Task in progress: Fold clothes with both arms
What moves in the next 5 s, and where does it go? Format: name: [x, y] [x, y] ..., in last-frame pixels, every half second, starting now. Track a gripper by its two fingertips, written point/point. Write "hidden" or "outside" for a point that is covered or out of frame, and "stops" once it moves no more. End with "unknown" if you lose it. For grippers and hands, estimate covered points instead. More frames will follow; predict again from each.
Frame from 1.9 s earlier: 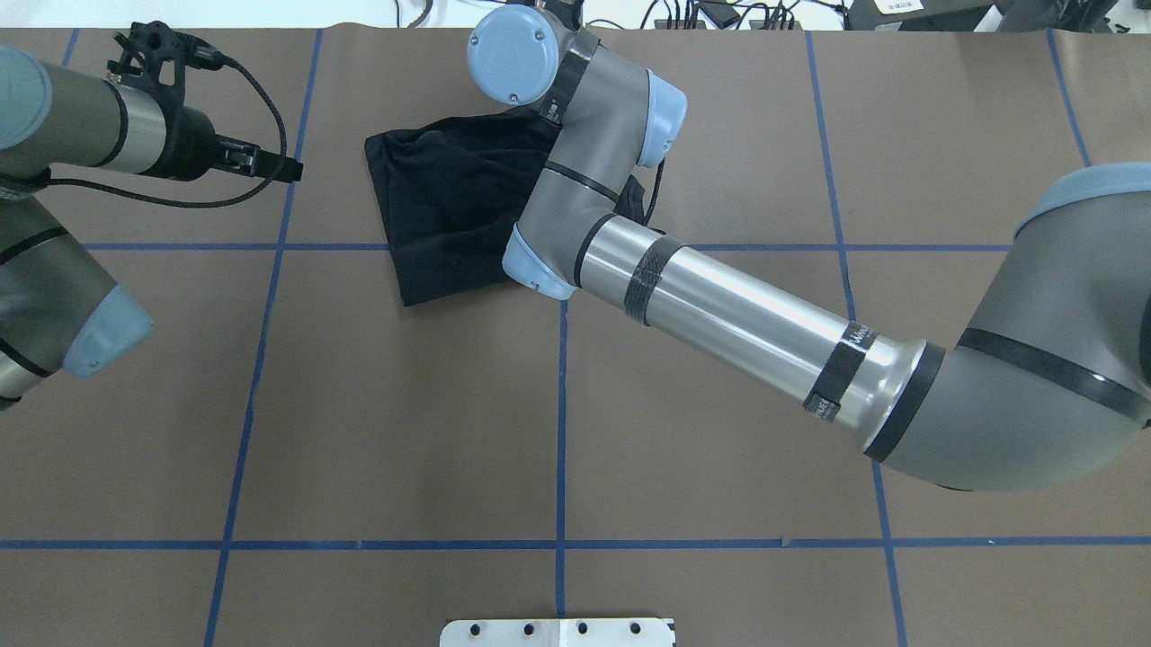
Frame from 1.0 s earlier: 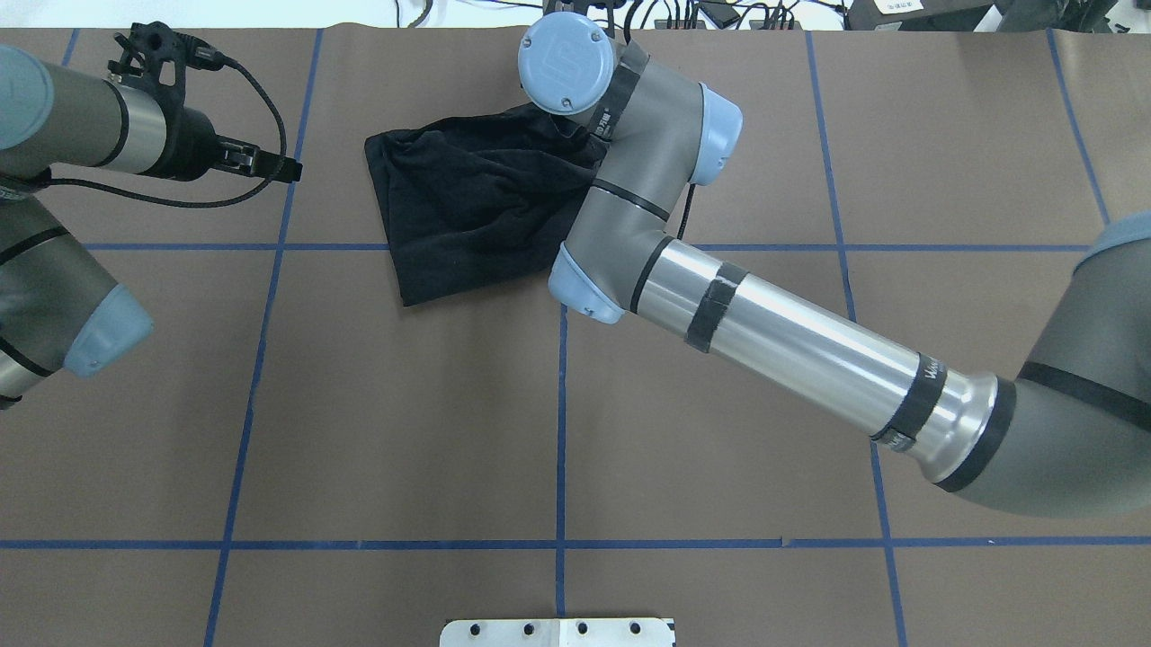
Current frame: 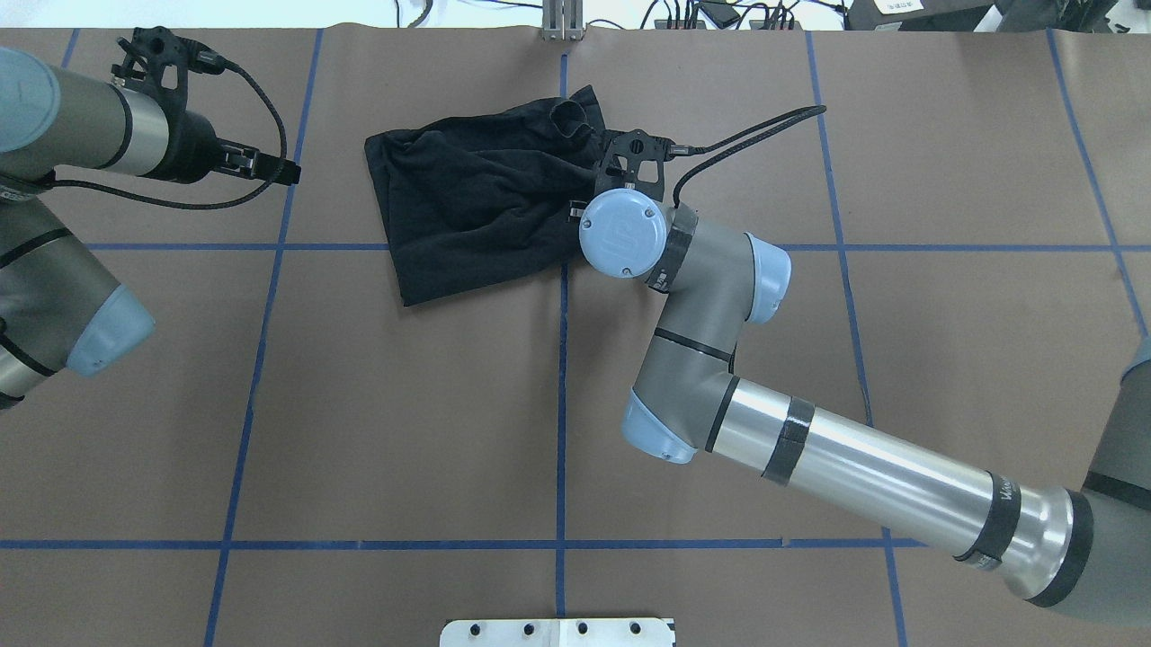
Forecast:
black folded garment: [493, 196] [493, 196] [499, 199] [527, 230] [564, 277] [572, 286] [572, 286] [572, 286] [572, 286] [573, 282] [580, 267]
robot's right gripper: [597, 210]/[654, 218] [606, 220]/[643, 227] [629, 230]/[634, 231] [625, 310]/[629, 310] [667, 355]/[671, 356] [662, 340]/[683, 340] [626, 296]/[693, 280] [621, 302]/[675, 269] [635, 299]/[651, 287] [662, 238]/[662, 237] [639, 184]/[640, 184]

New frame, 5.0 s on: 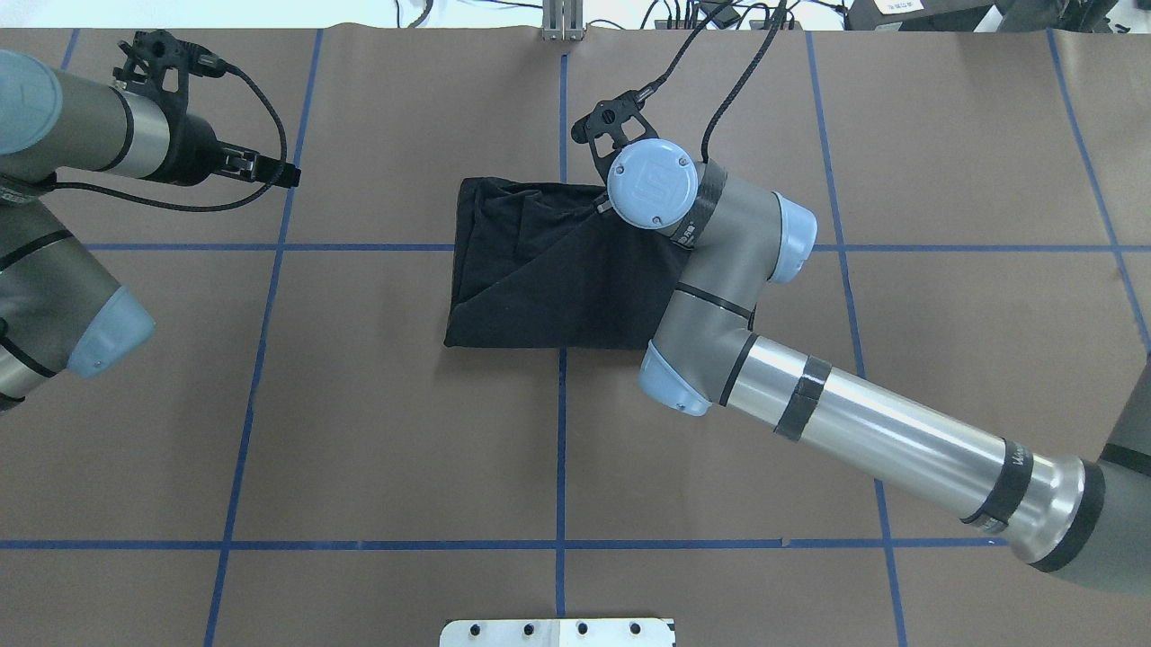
robot's left gripper: [235, 160]/[296, 177] [236, 159]/[297, 177] [194, 139]/[259, 163] [9, 80]/[84, 116] outside outside outside outside outside outside outside
robot's right gripper: [638, 186]/[639, 186] [644, 169]/[660, 161] [715, 133]/[779, 116] [873, 162]/[948, 147] [1120, 231]/outside outside outside outside outside outside outside

